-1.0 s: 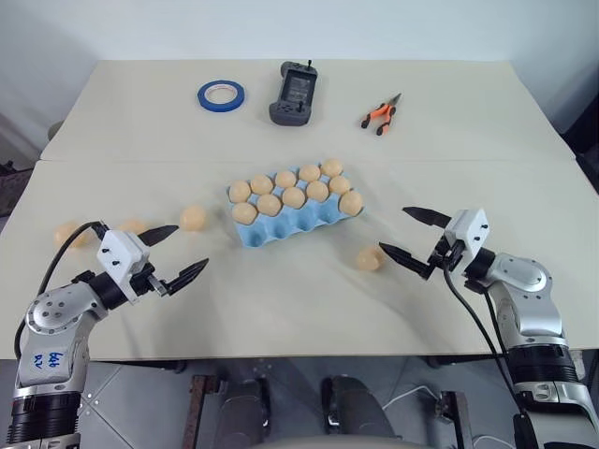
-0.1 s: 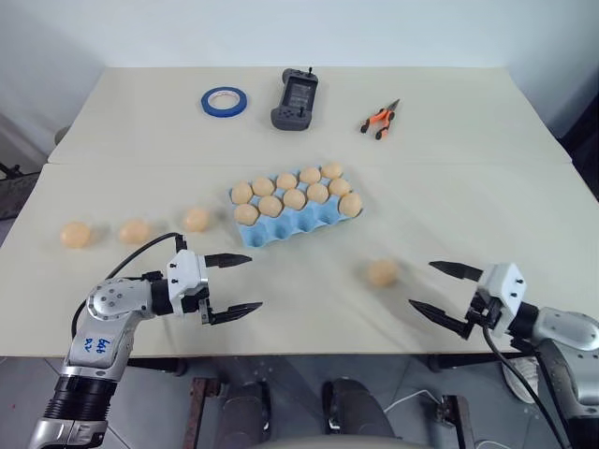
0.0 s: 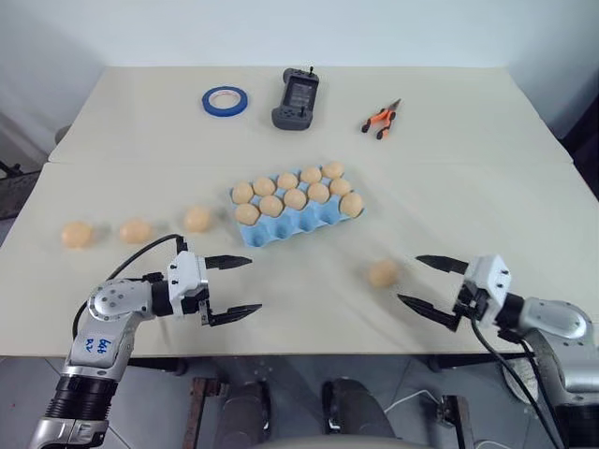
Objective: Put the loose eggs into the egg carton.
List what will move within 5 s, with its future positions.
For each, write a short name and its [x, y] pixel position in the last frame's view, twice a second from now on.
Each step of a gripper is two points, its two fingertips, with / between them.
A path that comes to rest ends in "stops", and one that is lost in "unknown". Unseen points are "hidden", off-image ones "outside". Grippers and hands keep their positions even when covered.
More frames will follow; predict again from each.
brown egg: [383, 274] [387, 274] [346, 212] [337, 205] [333, 209] stops
brown egg: [197, 220] [202, 218] [197, 220] [199, 218] [198, 217] [200, 218] [204, 216] [228, 209] [266, 197] [314, 209] [310, 218]
left gripper: [253, 261]/[262, 305] [250, 265]/[261, 309] [246, 258]/[262, 300] [198, 252]/[225, 283] [141, 245]/[182, 265] [129, 240]/[173, 251] [147, 219]/[190, 226] [201, 198]/[234, 209] [260, 184]/[282, 202] [317, 193]/[335, 217] [266, 191]/[291, 221]
right gripper: [416, 257]/[397, 296] [379, 260]/[373, 285] [343, 196]/[330, 224] [352, 208]/[340, 239] [371, 233]/[359, 272] [372, 246]/[359, 287] [371, 244]/[356, 287] [375, 238]/[358, 280] [380, 234]/[361, 274] [394, 235]/[372, 275] [381, 243]/[365, 286]

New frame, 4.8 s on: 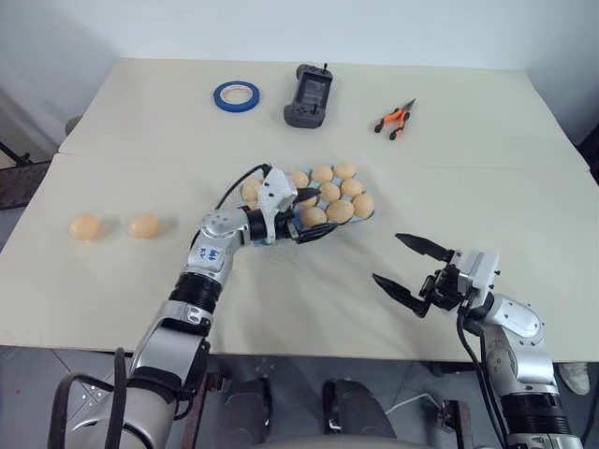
brown egg: [144, 225] hidden [138, 229] [137, 228] [145, 222] [249, 213] [279, 218] [285, 225] stops
brown egg: [85, 226] [72, 235] [78, 231] hidden [80, 229] [75, 232] [76, 232] [80, 230] [80, 230] [76, 233] [103, 216]
left gripper: [321, 192]/[339, 224] [184, 190]/[218, 216] [122, 242]/[166, 256] [110, 215]/[154, 220] [133, 210]/[167, 213] [251, 201]/[269, 219] [226, 216]/[247, 242] [159, 238]/[188, 269] [60, 263]/[106, 265] [41, 248]/[86, 238] [93, 209]/[126, 207]
right gripper: [395, 235]/[372, 273] [361, 254]/[356, 305] [359, 247]/[354, 296] [357, 246]/[352, 294] [357, 248]/[351, 294] [359, 246]/[351, 292] [359, 248]/[351, 295] [358, 252]/[351, 300] stops

